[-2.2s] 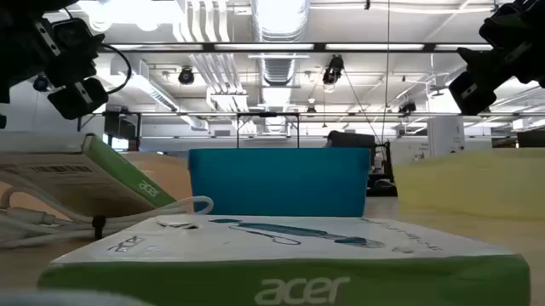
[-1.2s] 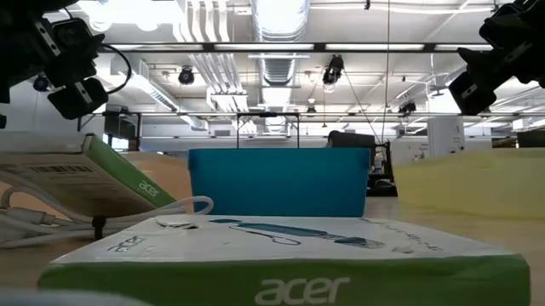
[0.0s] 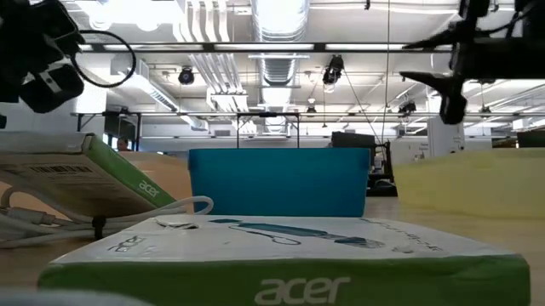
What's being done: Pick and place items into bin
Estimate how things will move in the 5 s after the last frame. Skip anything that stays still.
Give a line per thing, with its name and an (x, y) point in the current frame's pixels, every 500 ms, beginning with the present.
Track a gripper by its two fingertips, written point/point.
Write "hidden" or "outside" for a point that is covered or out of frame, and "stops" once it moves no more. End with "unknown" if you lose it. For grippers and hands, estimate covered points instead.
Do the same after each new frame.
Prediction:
bundled black cable: hidden hidden hidden hidden hidden hidden hidden (292, 90) (262, 75) (263, 80) (262, 80)
robot's left gripper: outside (115, 8)/outside outside outside (138, 17)/outside (143, 27)/outside (144, 24)/outside (154, 56)/(151, 34) (190, 63)/(194, 41) (224, 52)/(231, 31) (218, 75)/(226, 56)
robot's right gripper: (393, 50)/(391, 71) (296, 46)/(304, 61) (315, 134)/(337, 140) (333, 155)/(331, 149) (341, 186)/(335, 181) (341, 199)/(336, 196) (337, 164)/(337, 164) (261, 80)/(262, 82) (250, 82)/(252, 83) (256, 90)/(258, 90) (256, 90)/(258, 90)

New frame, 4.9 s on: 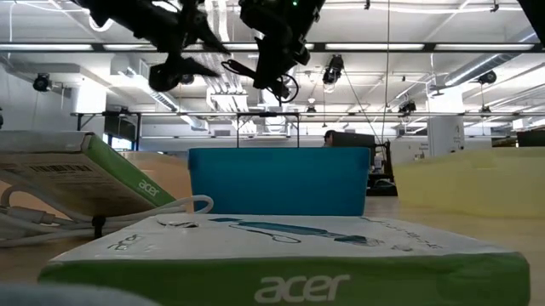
bundled black cable: (262, 80) (261, 80) (240, 110) (154, 125) hidden hidden hidden hidden hidden hidden hidden
robot's left gripper: (218, 72)/(226, 53) (233, 69)/(240, 48) (218, 79)/(218, 78) (133, 86)/(133, 86) (90, 126)/(83, 123) (151, 89)/(151, 83) (183, 136)/(182, 136) (187, 177)/(181, 178) (184, 194)/(180, 195) (177, 197)/(177, 197) (196, 117)/(196, 116)
robot's right gripper: (256, 89)/(257, 90) (255, 89)/(257, 90) (253, 88)/(259, 90) (251, 85)/(260, 88) (254, 87)/(261, 89) (255, 95)/(264, 101) (284, 103)/(287, 107) (296, 112)/(297, 115) (295, 114)/(296, 117) (291, 114)/(293, 117) (279, 109)/(285, 113)

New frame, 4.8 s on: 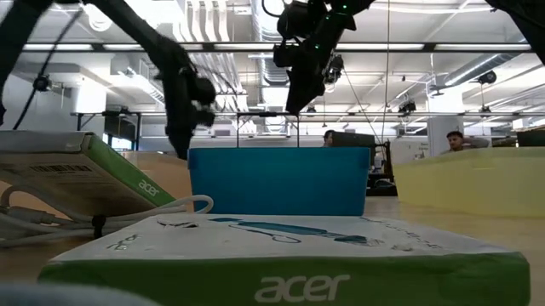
small coiled black cable: hidden (174, 80) (133, 126) hidden hidden hidden hidden hidden hidden hidden hidden
robot's left gripper: (182, 159)/(182, 159) (188, 81)/(189, 80) (135, 129)/(136, 129) (139, 131)/(156, 118) (132, 122)/(136, 120) (159, 130)/(162, 125) (167, 103)/(172, 98) (171, 105)/(177, 100) (172, 112)/(178, 106) stops
robot's right gripper: (286, 112)/(289, 115) (283, 112)/(292, 117) (289, 123)/(298, 127) (287, 122)/(295, 127) (293, 125)/(299, 128) (307, 144)/(317, 147) (314, 174)/(319, 172) (307, 177)/(310, 174) (306, 192)/(313, 189) (304, 189)/(309, 187) (308, 173)/(311, 174)

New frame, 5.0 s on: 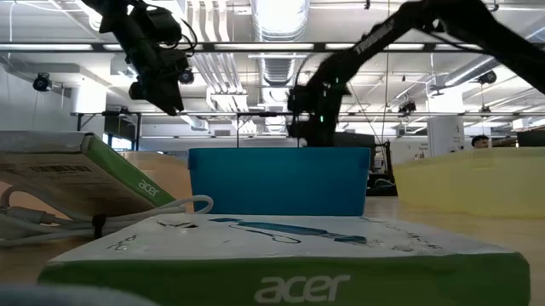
robot's left gripper: (172, 112)/(178, 107) (172, 113)/(178, 107) (146, 120)/(151, 119) (138, 160)/(133, 161) (123, 181)/(115, 180) (153, 183)/(148, 186) (171, 168)/(167, 169) (171, 181)/(166, 183) (167, 174)/(161, 176) (165, 186)/(157, 190) (166, 185)/(159, 190)
robot's right gripper: (308, 173)/(311, 174) (295, 114)/(297, 122) (294, 137)/(292, 150) (304, 131)/(304, 139) (301, 129)/(300, 137) (300, 130)/(300, 137) (300, 130)/(300, 137) (304, 133)/(304, 139) stops

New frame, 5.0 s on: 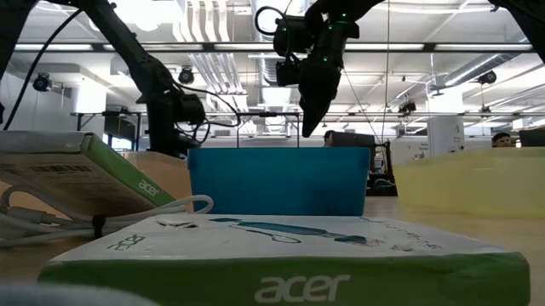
robot's left gripper: (166, 185)/(159, 190) (173, 179)/(170, 184) (169, 178)/(166, 183) (165, 188)/(162, 192) (181, 174)/(177, 179) (176, 172)/(183, 170) (172, 184)/(172, 184) (210, 183)/(211, 182) (189, 162)/(189, 162) (190, 172)/(193, 170) (186, 189)/(186, 189)
robot's right gripper: (304, 133)/(304, 138) (303, 134)/(303, 139) (303, 135)/(303, 140) (307, 140)/(306, 145) (310, 144)/(309, 148) (262, 129)/(271, 139) (255, 149)/(260, 152) (261, 154)/(263, 156) (260, 157)/(262, 159) (239, 157)/(246, 163) (257, 156)/(262, 159)

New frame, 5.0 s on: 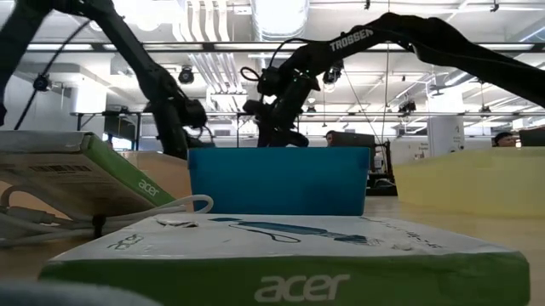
robot's left gripper: (186, 189)/(186, 189) (220, 183)/(220, 183) (205, 154)/(205, 154) (186, 91)/(190, 87) (178, 94)/(182, 88) (192, 150)/(192, 150) (200, 173)/(200, 173) (221, 192)/(221, 192) (226, 176)/(226, 176) (204, 121)/(204, 121) (197, 104)/(197, 104)
robot's right gripper: (257, 156)/(262, 159) (259, 157)/(263, 159) (267, 163)/(271, 165) (248, 171)/(256, 174) (248, 174)/(258, 177) (263, 158)/(272, 163) (287, 159)/(288, 159) (288, 159)/(288, 159) (290, 161)/(291, 161) (259, 168)/(260, 168) (264, 182)/(266, 184)

